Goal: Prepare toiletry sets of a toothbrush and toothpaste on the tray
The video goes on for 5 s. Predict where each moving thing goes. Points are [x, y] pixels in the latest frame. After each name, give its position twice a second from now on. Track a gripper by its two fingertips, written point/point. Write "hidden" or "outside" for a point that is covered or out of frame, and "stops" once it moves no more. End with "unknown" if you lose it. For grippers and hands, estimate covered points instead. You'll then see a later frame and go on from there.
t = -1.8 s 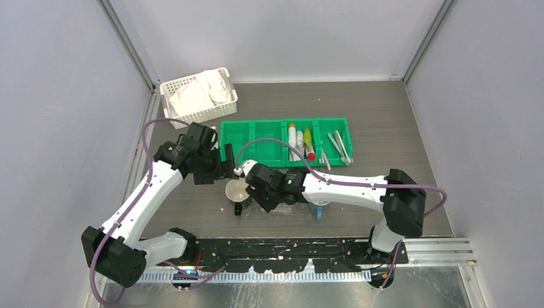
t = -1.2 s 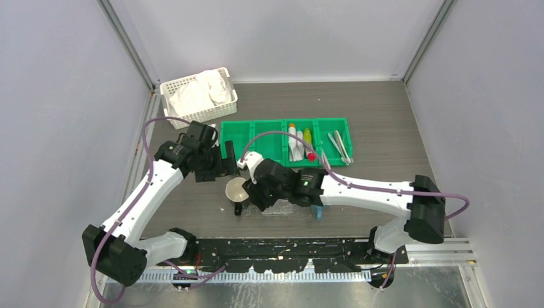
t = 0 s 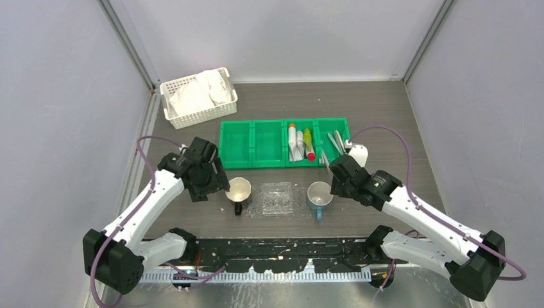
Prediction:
black mug with cream interior: [238, 193] [238, 193] [237, 194] [239, 193] [244, 193] [248, 194] stops
light blue mug: [320, 197] [320, 197] [320, 197] [320, 196] [316, 197] [314, 198] [312, 198] stops
robot's left gripper: [207, 198]/[227, 189] [210, 197]/[230, 189] [221, 199]/[231, 195] [227, 198]/[230, 197] [232, 196]/[234, 195] [237, 199]/[239, 198] [237, 198]/[241, 198] [239, 199]/[243, 198] [237, 198]/[248, 197] [229, 180]/[256, 178] [226, 178]/[253, 177]
robot's right gripper: [334, 187]/[345, 188] [330, 186]/[341, 187] [327, 192]/[337, 193] [330, 194]/[332, 194] [327, 192]/[329, 192] [325, 196]/[327, 196] [325, 196]/[327, 195] [321, 193]/[323, 193] [316, 191]/[328, 191] [320, 159]/[327, 158] [312, 154]/[318, 151]

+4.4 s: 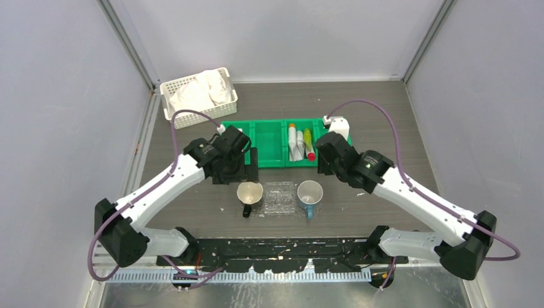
yellow-green toothpaste tube: [309, 140] hidden hidden hidden hidden hidden hidden hidden [309, 105] [310, 142] [294, 171]
robot's left gripper: [230, 183]/[257, 181] [226, 178]/[253, 177] [225, 180]/[252, 179] [225, 181]/[251, 180] [226, 181]/[252, 180] [227, 180]/[253, 179] [227, 180]/[252, 179] [228, 180]/[254, 179] [228, 180]/[253, 179] [229, 178]/[254, 176] [257, 154]/[280, 150]
robot's right gripper: [320, 162]/[329, 161] [312, 156]/[318, 153] [308, 144]/[313, 142] [305, 143]/[311, 141] [304, 142]/[310, 140] [305, 141]/[310, 139] [307, 140]/[309, 140] [308, 138]/[308, 137] [312, 115]/[312, 115] [321, 151]/[321, 151] [305, 185]/[306, 185]

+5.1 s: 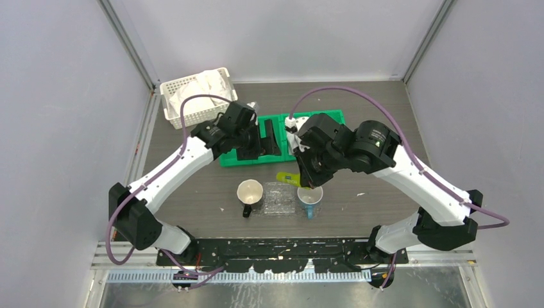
yellow-green toothpaste tube: [290, 179] [280, 171] [285, 165] [284, 169] [286, 183] [278, 184] [279, 178] [283, 172] [292, 174] [291, 179] [287, 179]
robot's left gripper: [259, 158]/[281, 153] [256, 169]/[277, 165] [247, 156]/[270, 153] [224, 163]/[249, 161] [224, 167]/[249, 166] [249, 163]/[270, 159] [262, 168]/[282, 166] [269, 165]/[289, 162] [270, 172]/[291, 170] [243, 163]/[268, 158] [234, 165]/[259, 161]
robot's right gripper: [303, 183]/[303, 183] [296, 171]/[296, 171] [297, 163]/[298, 163] [290, 170]/[290, 170] [292, 184]/[292, 184] [293, 187]/[293, 187] [287, 177]/[287, 177] [295, 171]/[296, 171] [296, 159]/[296, 159] [292, 167]/[292, 167] [287, 169]/[287, 169]

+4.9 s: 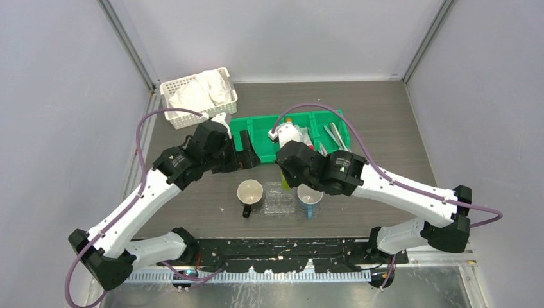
robot's left gripper: [234, 164]/[259, 160] [233, 168]/[259, 164] [233, 169]/[259, 165] [233, 170]/[259, 166] [233, 170]/[259, 166] [233, 172]/[258, 167] [233, 172]/[258, 168] [233, 172]/[258, 168] [233, 172]/[258, 168] [230, 172]/[255, 168] [226, 175]/[251, 170]
robot's right gripper: [286, 170]/[286, 170] [287, 169]/[287, 169] [287, 173]/[287, 173] [286, 177]/[286, 177] [283, 178]/[284, 178] [286, 179]/[286, 179] [286, 181]/[286, 181] [282, 183]/[288, 180] [284, 162]/[292, 158] [297, 151]/[301, 150] [290, 148]/[296, 146]

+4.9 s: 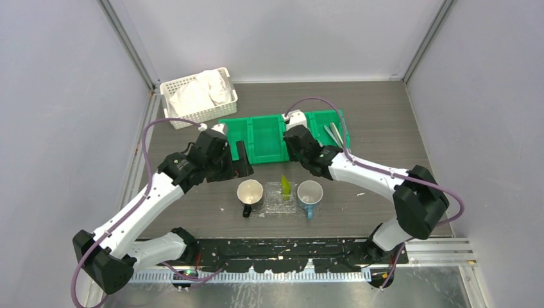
white toothpaste tube with orange cap: hidden hidden hidden hidden [295, 112] [285, 133] [275, 154] [275, 165] [275, 175] [275, 184] [274, 186]
robot's left gripper: [227, 175]/[252, 170] [225, 174]/[250, 169] [224, 175]/[249, 170] [224, 174]/[249, 169] [241, 135]/[264, 128] [255, 131]/[276, 122] [255, 152]/[277, 145] [246, 151]/[269, 144] [208, 146]/[233, 137] [205, 152]/[231, 144] [205, 155]/[231, 147]
robot's right gripper: [291, 148]/[297, 146] [290, 149]/[295, 147] [293, 147]/[296, 147] [298, 145]/[298, 145] [307, 135]/[308, 134] [291, 173]/[291, 172] [288, 158]/[289, 157] [285, 149]/[286, 148] [278, 164]/[279, 163] [276, 177]/[277, 177] [273, 178]/[273, 177]

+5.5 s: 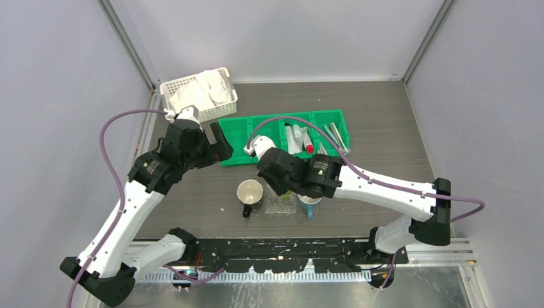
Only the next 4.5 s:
robot's right gripper: [272, 180]/[273, 180] [274, 182]/[274, 181] [274, 184]/[275, 183] [276, 183]/[277, 183] [276, 185]/[276, 184] [273, 187]/[279, 181] [295, 147]/[305, 144] [300, 151]/[307, 149] [301, 147]/[307, 146] [300, 143]/[302, 143]

